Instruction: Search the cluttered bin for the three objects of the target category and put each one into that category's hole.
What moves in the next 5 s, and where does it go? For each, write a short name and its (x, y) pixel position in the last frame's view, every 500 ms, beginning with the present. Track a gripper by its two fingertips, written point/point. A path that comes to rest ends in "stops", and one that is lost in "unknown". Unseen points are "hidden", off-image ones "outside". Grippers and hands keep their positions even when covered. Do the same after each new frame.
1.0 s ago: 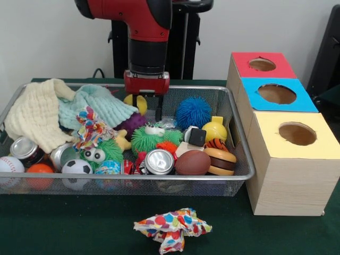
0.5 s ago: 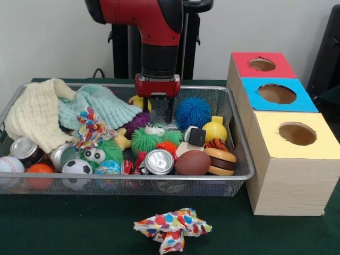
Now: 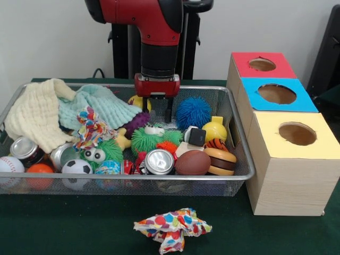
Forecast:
blue spiky ball: (193, 113) (193, 113) (193, 113) (194, 113) (198, 111) (203, 108) (203, 107) (202, 108) (197, 110) (194, 110) (194, 111)
crushed clear plastic bottle: (168, 127) (169, 128) (171, 129) (172, 127) (175, 124) (181, 121) (179, 123) (175, 125) (173, 125) stops
black square block: (197, 137) (197, 137) (197, 137) (190, 134) (184, 132) stops
gripper: (163, 122)/(147, 122) (160, 123)/(144, 124) (159, 127)/(142, 128) (166, 126)/(150, 128) (184, 120)/(168, 124) (198, 114)/(184, 118) (194, 115)/(194, 115) (193, 110)/(193, 110) (186, 111)/(170, 114) (179, 111)/(162, 113) (178, 113)/(162, 115)

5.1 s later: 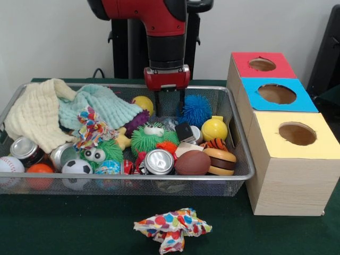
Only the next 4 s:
gripper: (177, 113)/(161, 115) (169, 124)/(152, 125) (165, 126)/(148, 127) (162, 129)/(144, 131) (174, 129)/(157, 132) (178, 126)/(178, 126) (187, 122)/(185, 122) (202, 115)/(185, 118) (189, 109)/(174, 112)

